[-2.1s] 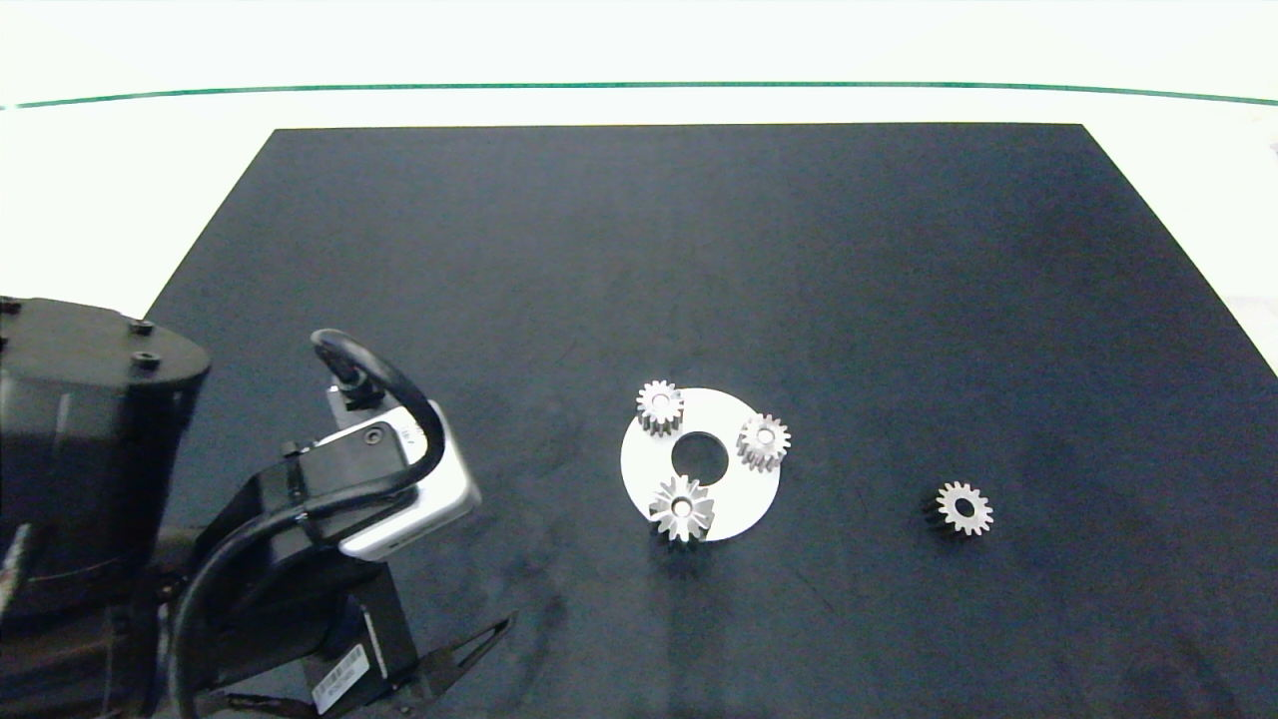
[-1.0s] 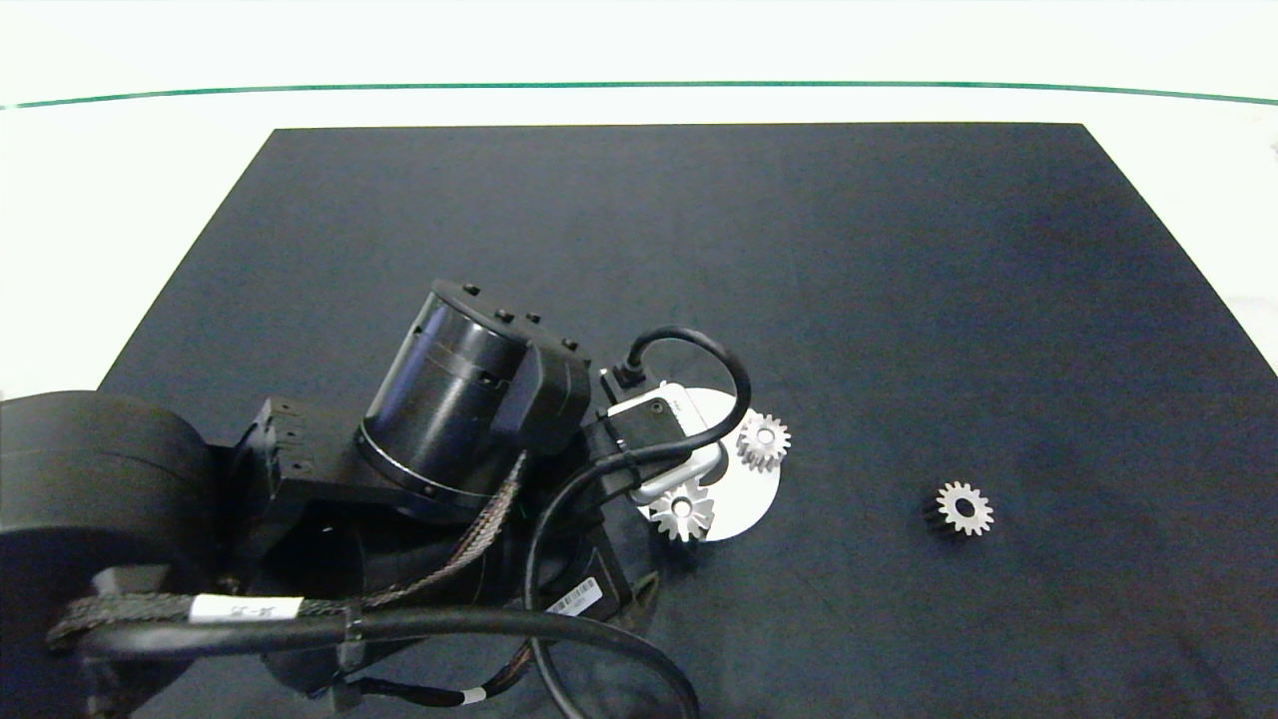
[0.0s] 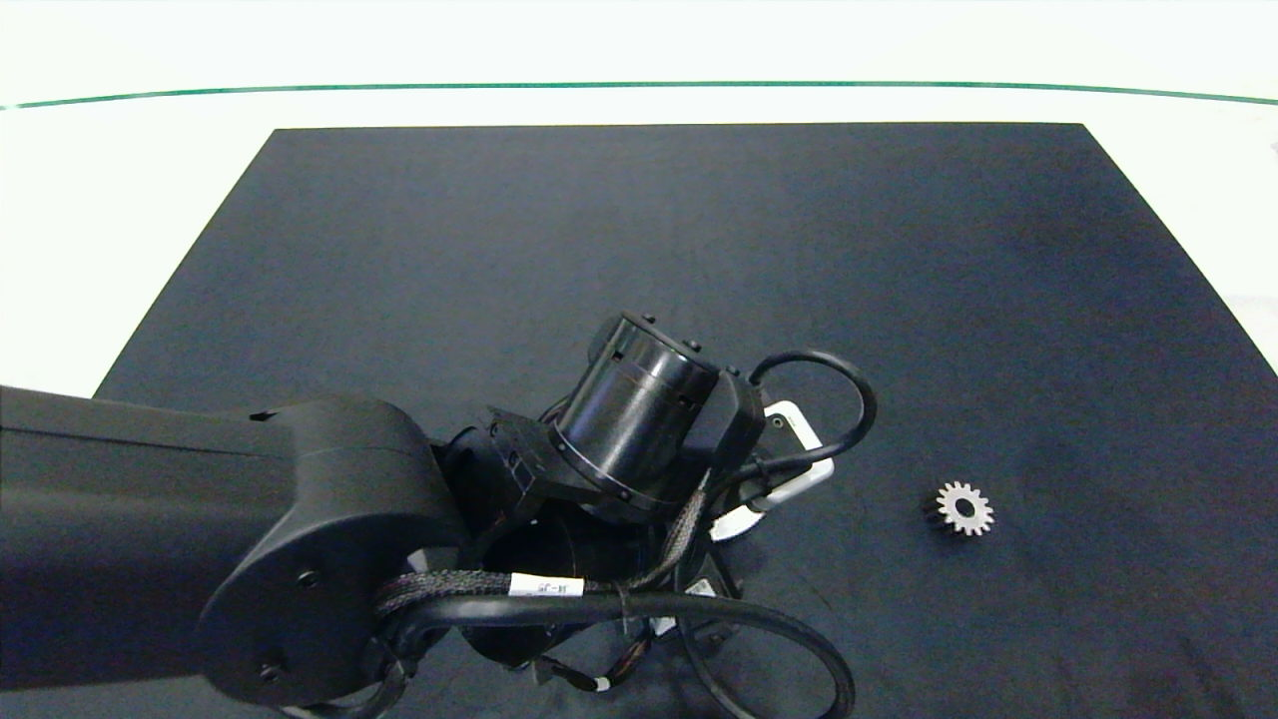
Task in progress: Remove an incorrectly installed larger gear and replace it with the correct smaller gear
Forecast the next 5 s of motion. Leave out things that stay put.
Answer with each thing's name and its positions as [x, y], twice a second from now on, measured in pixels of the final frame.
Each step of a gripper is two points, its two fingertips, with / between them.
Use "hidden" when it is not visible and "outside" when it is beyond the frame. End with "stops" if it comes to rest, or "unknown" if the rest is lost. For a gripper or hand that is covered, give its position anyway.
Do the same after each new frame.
robot's left gripper: [675, 458]/[737, 587] [677, 459]/[736, 580] [679, 472]/[727, 572] [679, 478]/[717, 558] [677, 496]/[705, 558] [680, 510]/[699, 553] [682, 518]/[696, 549] stops

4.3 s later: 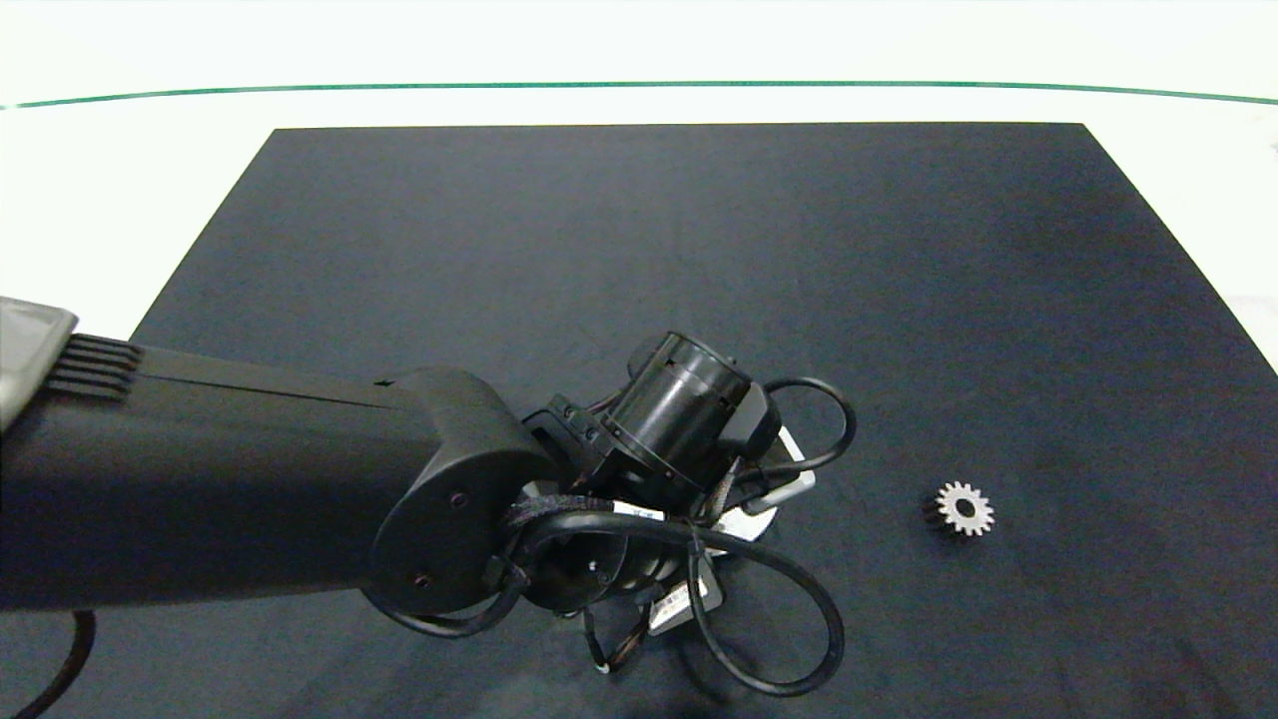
robot's left gripper: [680, 519]/[693, 550] [682, 518]/[695, 549] [680, 521]/[693, 552] [681, 524]/[693, 554] [683, 529]/[690, 546] [684, 526]/[691, 544] [666, 475]/[718, 597] [673, 474]/[727, 597] [686, 476]/[739, 600] [691, 481]/[739, 591] [693, 493]/[732, 583]

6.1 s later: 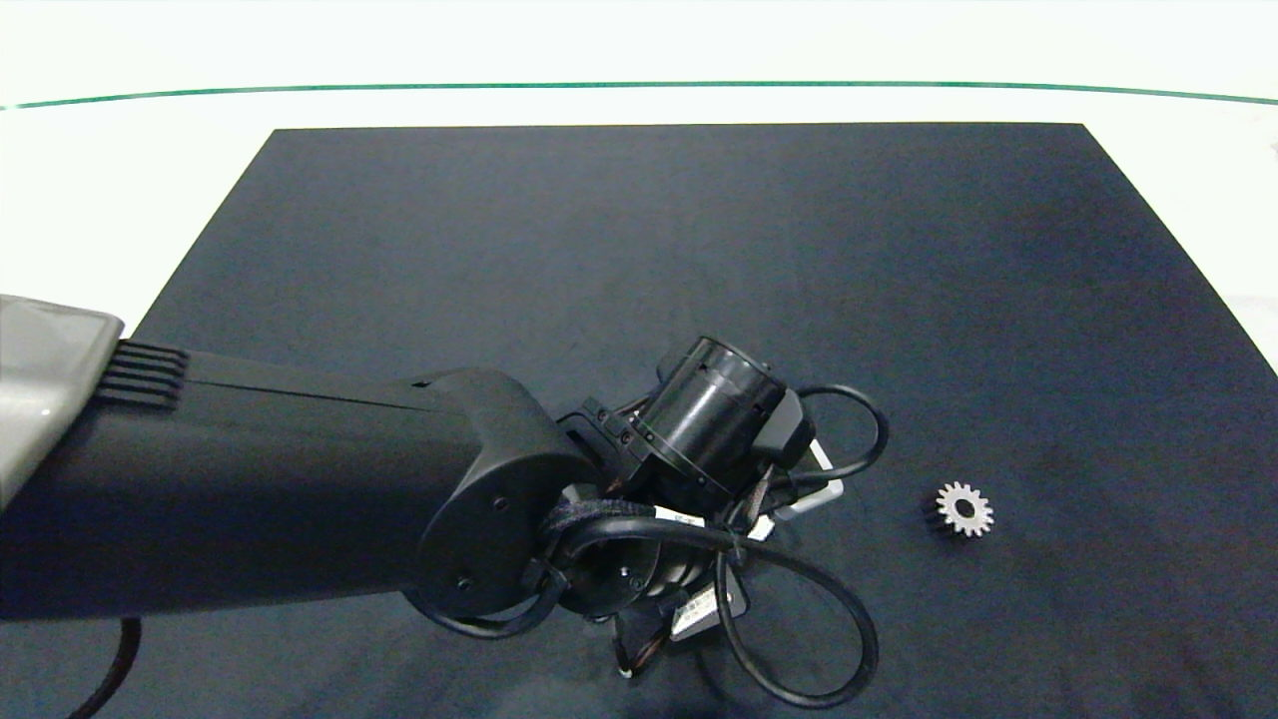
white round carrier plate: [703, 477] [698, 487] [694, 496] stops
robot's left gripper: [693, 517]/[714, 568] [691, 528]/[705, 563] [682, 539]/[695, 576] [681, 537]/[694, 574] [678, 539]/[692, 577] [668, 543]/[681, 582] [672, 539]/[685, 579] [665, 516]/[679, 557] [601, 421]/[640, 501] [536, 442]/[614, 570] [630, 419]/[726, 530]

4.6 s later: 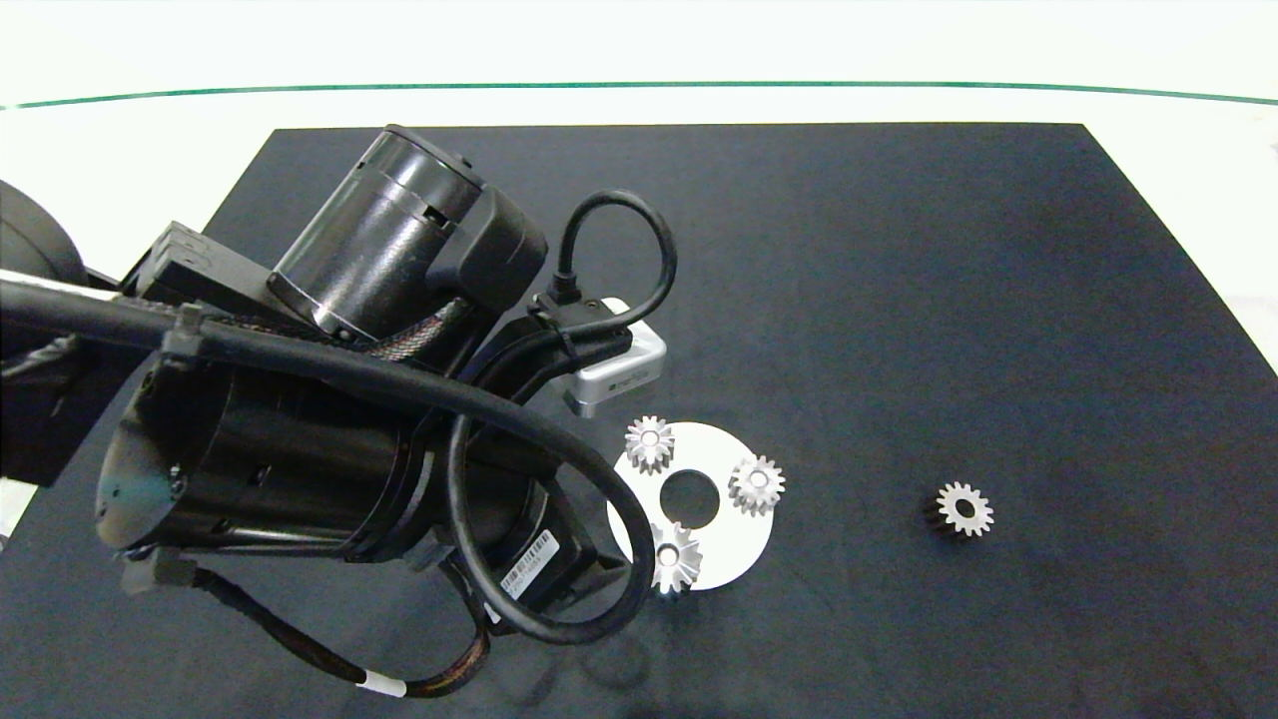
robot's left gripper: [554, 453]/[634, 584] [639, 445]/[733, 562] [640, 494]/[725, 624] [649, 499]/[728, 621] [647, 505]/[725, 625] [637, 506]/[713, 622] [630, 516]/[701, 628] [639, 525]/[698, 617] [652, 528]/[700, 602] [657, 541]/[693, 598] [663, 550]/[688, 589]

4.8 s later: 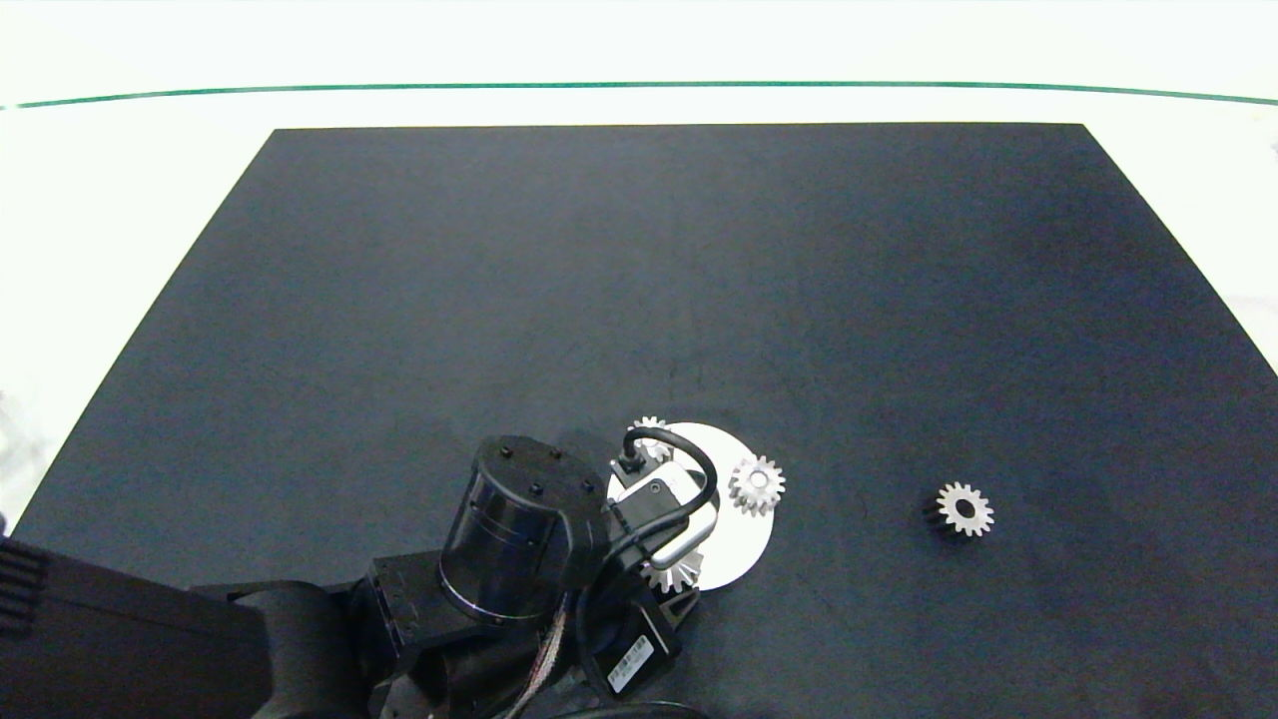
large silver gear: [671, 561] [673, 563] [659, 560] [644, 556] [612, 544] [534, 512] [476, 490] [470, 500] stops
robot's left gripper: [660, 547]/[690, 593] [665, 554]/[686, 587] [673, 552]/[695, 586] [654, 550]/[675, 586] [610, 515]/[632, 550] [516, 487]/[538, 515] [469, 479]/[491, 504] [435, 470]/[508, 558] [427, 466]/[504, 556] [326, 448]/[422, 535] [64, 433]/[227, 497]
robot's right gripper: outside outside outside outside outside outside outside outside outside outside [1197, 629]/outside

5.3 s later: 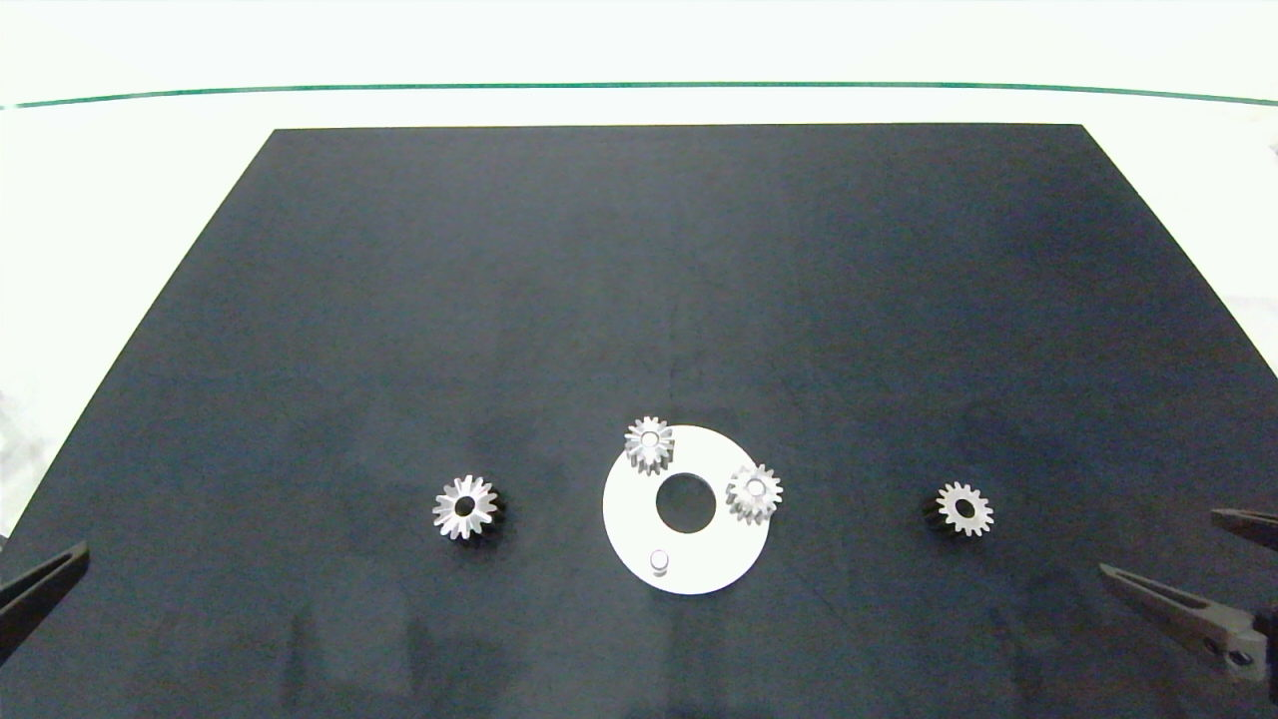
robot's left gripper: outside/[85, 554] outside outside outside outside outside outside outside outside outside outside
robot's right gripper: [1119, 571]/[1240, 518] [1022, 540]/[1129, 497] [947, 532]/[1042, 486] [927, 520]/[1021, 479] [914, 520]/[995, 482] [922, 515]/[989, 484] [931, 514]/[982, 490] [939, 513]/[976, 496] [947, 508]/[970, 498] [954, 506]/[973, 497] [932, 502]/[952, 489]

